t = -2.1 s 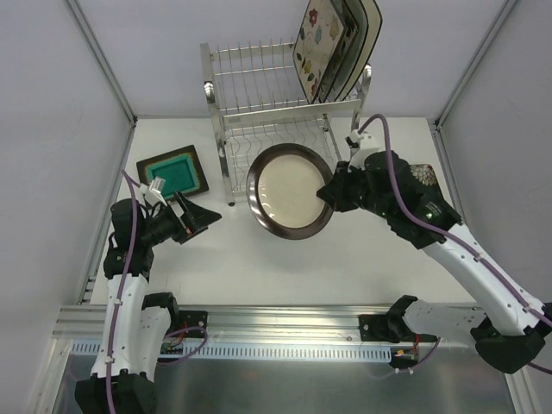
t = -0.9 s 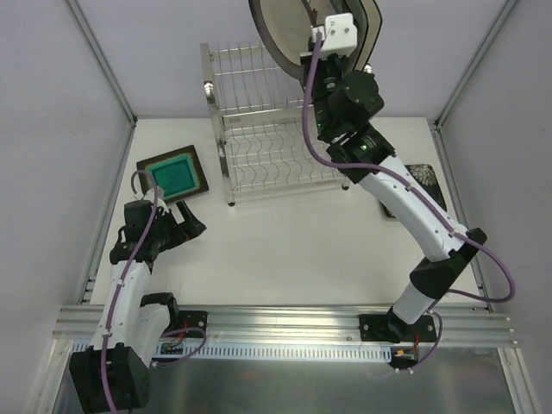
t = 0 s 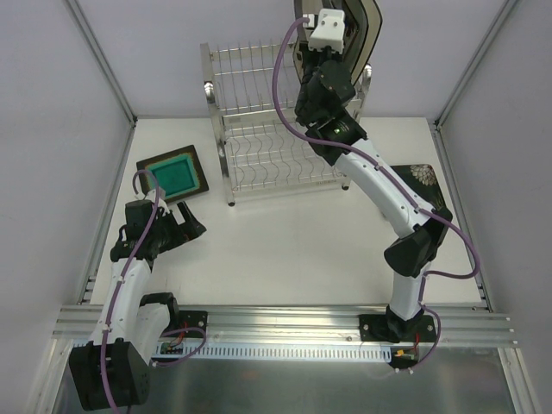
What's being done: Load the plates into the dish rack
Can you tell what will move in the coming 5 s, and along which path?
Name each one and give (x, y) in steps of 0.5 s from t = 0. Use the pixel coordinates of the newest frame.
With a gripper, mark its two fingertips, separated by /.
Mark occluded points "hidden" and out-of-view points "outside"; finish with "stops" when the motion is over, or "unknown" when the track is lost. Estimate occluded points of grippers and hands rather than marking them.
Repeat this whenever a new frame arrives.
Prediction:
round cream plate with dark rim: (310, 19) (306, 27) (302, 33) (297, 27) (294, 32) (295, 40) (304, 42) (303, 45) (302, 48) stops
robot's right gripper: (332, 39)/(334, 39) (322, 50)/(323, 50) (320, 54)/(321, 54) (320, 41)/(321, 41) (315, 53)/(316, 53) (314, 59)/(315, 59) (321, 56)/(322, 56) (319, 56)/(320, 56) (315, 62)/(316, 62) (311, 55)/(325, 58) (298, 52)/(336, 55)

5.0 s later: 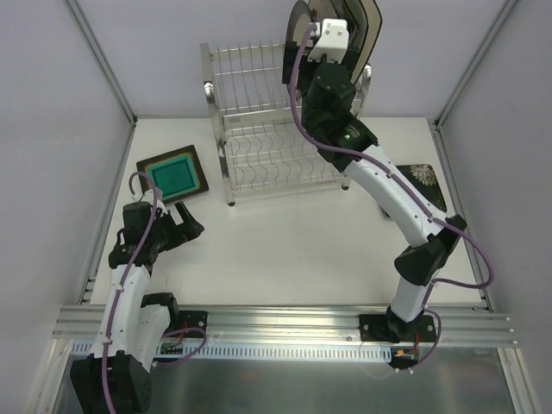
square teal plate with brown rim: (172, 176) (172, 176) (172, 176) (172, 176) (172, 176) (172, 176) (168, 178) (162, 180) (156, 180) (151, 179) (150, 172)
robot's left gripper: (177, 237)/(202, 226) (177, 237)/(202, 226) (166, 227)/(194, 217) (156, 197)/(186, 207) (163, 199)/(185, 219) (164, 186)/(181, 205) (174, 188)/(180, 196) (172, 187)/(173, 188) (166, 191)/(167, 191) (165, 182)/(167, 183) (158, 153)/(159, 153)
robot's right gripper: (298, 52)/(336, 55) (335, 86)/(378, 84) (354, 185)/(390, 174) (381, 221)/(414, 208) (377, 214)/(412, 203) (380, 211)/(416, 202) (379, 208)/(416, 200) (380, 207)/(417, 200) (389, 211)/(425, 204) (394, 217)/(431, 210) (395, 218)/(432, 211)

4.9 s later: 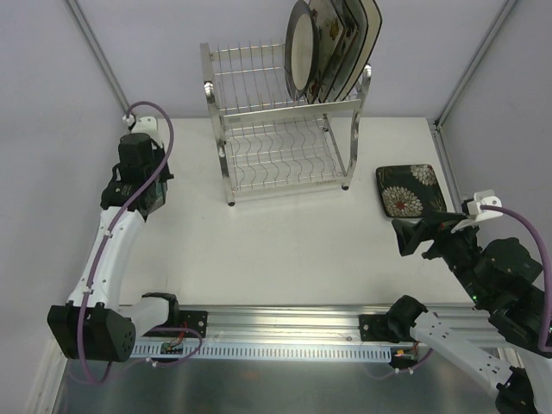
square teal plate with brown rim: (147, 178) (157, 162) (181, 192) (193, 200) (196, 192) (196, 190) (195, 189) (203, 196) (218, 206) (267, 183) (296, 147)
robot's left gripper: (161, 163)/(162, 163) (152, 134)/(153, 133) (173, 168)/(174, 167) (182, 176)/(183, 176) (188, 173)/(189, 172) (184, 169)/(185, 168) (183, 168)/(184, 167) (182, 170)/(183, 169) (172, 167)/(188, 143) (171, 170)/(193, 150) (181, 198)/(208, 187)
robot's right gripper: (395, 218)/(432, 211) (392, 220)/(428, 212) (336, 224)/(364, 210) (262, 234)/(285, 213) (202, 234)/(225, 208) (191, 231)/(214, 206) (191, 212)/(212, 195) (209, 194)/(211, 192) (226, 210)/(228, 208) (284, 189)/(288, 187) (315, 144)/(319, 142)

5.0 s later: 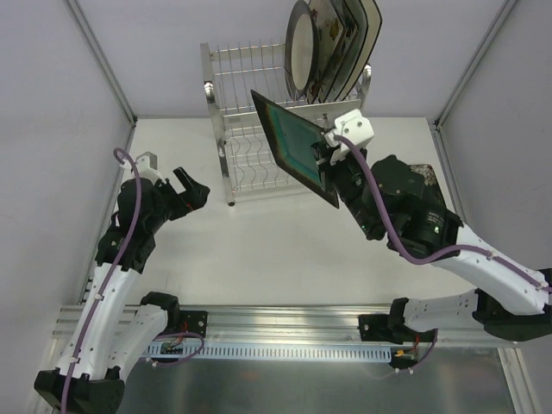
square teal plate with brown rim: (298, 148) (242, 68) (258, 55) (275, 42) (285, 37) (285, 43) (292, 48) (295, 50) stops
robot's left gripper: (181, 198)/(208, 187) (180, 216)/(210, 212) (181, 221)/(211, 219) stops
robot's right gripper: (315, 144)/(319, 141) (266, 77)/(272, 75) (283, 36)/(288, 36) (310, 26)/(315, 26) (298, 44)/(302, 44) (296, 48)/(300, 48) (296, 41)/(307, 43) (298, 28)/(326, 34) (304, 26)/(347, 32) (351, 69)/(395, 74) (409, 149)/(439, 165)

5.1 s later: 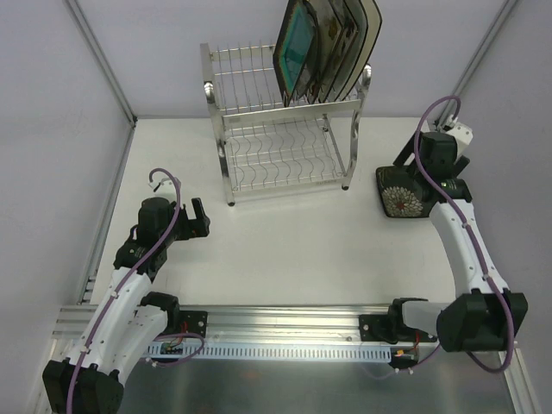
square black floral plate: (411, 191) (409, 191) (408, 191) (393, 200) (382, 208) (356, 224) (328, 239) (326, 241) (326, 241) (326, 244) (325, 249)
robot's left gripper: (179, 221)/(209, 219) (178, 221)/(208, 219) (177, 222)/(207, 220) (177, 222)/(208, 220) (177, 221)/(207, 219) (178, 219)/(208, 218) (182, 220)/(212, 220) (185, 222)/(215, 222) (186, 224)/(216, 224) (186, 223)/(216, 223) (191, 222)/(220, 224)
robot's right gripper: (407, 157)/(435, 173) (379, 191)/(396, 199) (375, 195)/(390, 202) (355, 199)/(368, 207) (348, 206)/(358, 217) (322, 219)/(333, 229) (279, 236)/(293, 244) (294, 243)/(311, 239) (307, 266)/(323, 257) (299, 270)/(309, 262) (283, 260)/(294, 252)

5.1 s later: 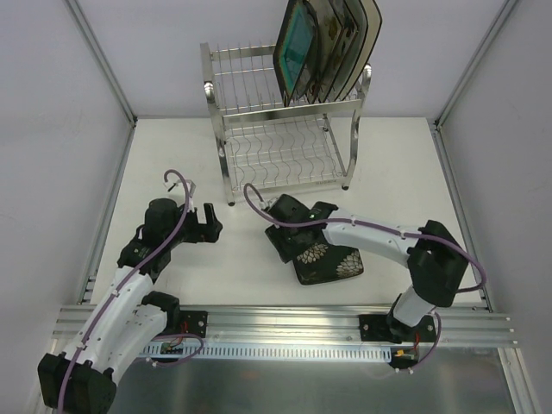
square black floral plate: (325, 250) (325, 250) (325, 250) (325, 250) (325, 250) (322, 248) (305, 237) (306, 236) (304, 232) stops
robot's left gripper: (193, 222)/(222, 225) (231, 226)/(258, 237) (245, 232)/(271, 245) (243, 232)/(270, 244) (242, 232)/(269, 244) (242, 233)/(269, 246) (242, 233)/(269, 246) (256, 233)/(281, 251) (293, 235)/(311, 263) (322, 245)/(334, 273) (330, 240)/(337, 253)
robot's right gripper: (284, 258)/(295, 250) (347, 236)/(361, 236) (353, 247)/(360, 248) (341, 247)/(343, 247) (355, 239)/(363, 240) (353, 248)/(356, 249) (336, 234)/(338, 234) stops

